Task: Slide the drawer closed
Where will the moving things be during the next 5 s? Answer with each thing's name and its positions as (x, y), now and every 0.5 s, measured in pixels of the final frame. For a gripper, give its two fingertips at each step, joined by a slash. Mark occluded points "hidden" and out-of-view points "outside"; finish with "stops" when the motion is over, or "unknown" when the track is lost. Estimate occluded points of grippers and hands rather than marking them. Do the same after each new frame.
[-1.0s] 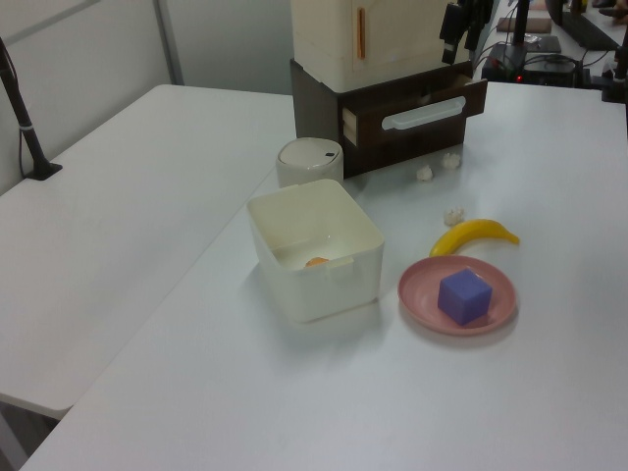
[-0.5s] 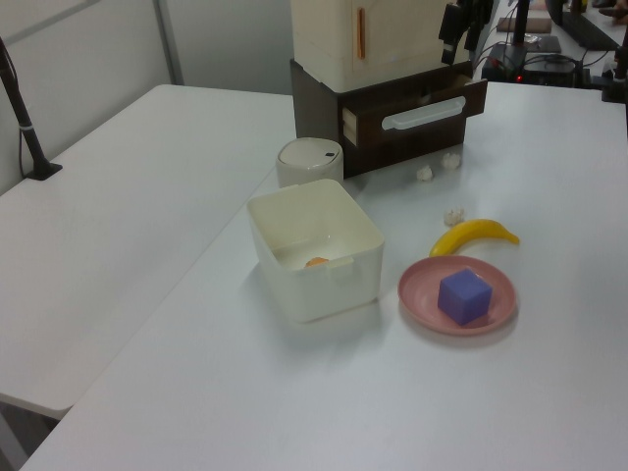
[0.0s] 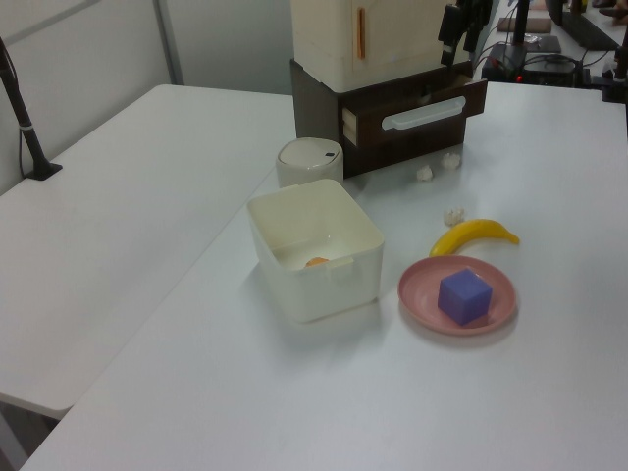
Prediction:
dark brown drawer with white handle: (412, 107) (412, 107) (412, 107) (412, 107) (412, 107) (412, 107) (411, 105) (404, 99) (400, 96) stops
gripper: (468, 53)/(447, 66) (475, 57)/(454, 71) (472, 65)/(456, 76) (458, 80)/(458, 81) (433, 118)/(433, 118) (436, 147)/(436, 147) (427, 147)/(427, 147) (429, 121)/(429, 121) (428, 115)/(427, 115) (450, 103)/(450, 103) (456, 102)/(456, 102)

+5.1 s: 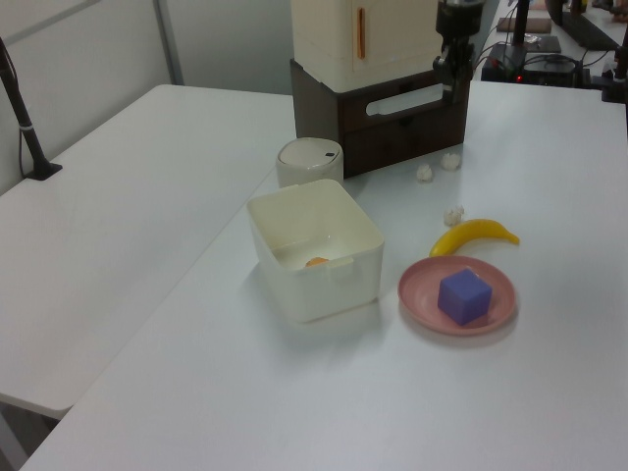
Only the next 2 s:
gripper: (449, 102)/(449, 102) (440, 72)/(439, 72) (453, 55)/(440, 64) (471, 48)/(458, 62) (478, 47)/(461, 59)

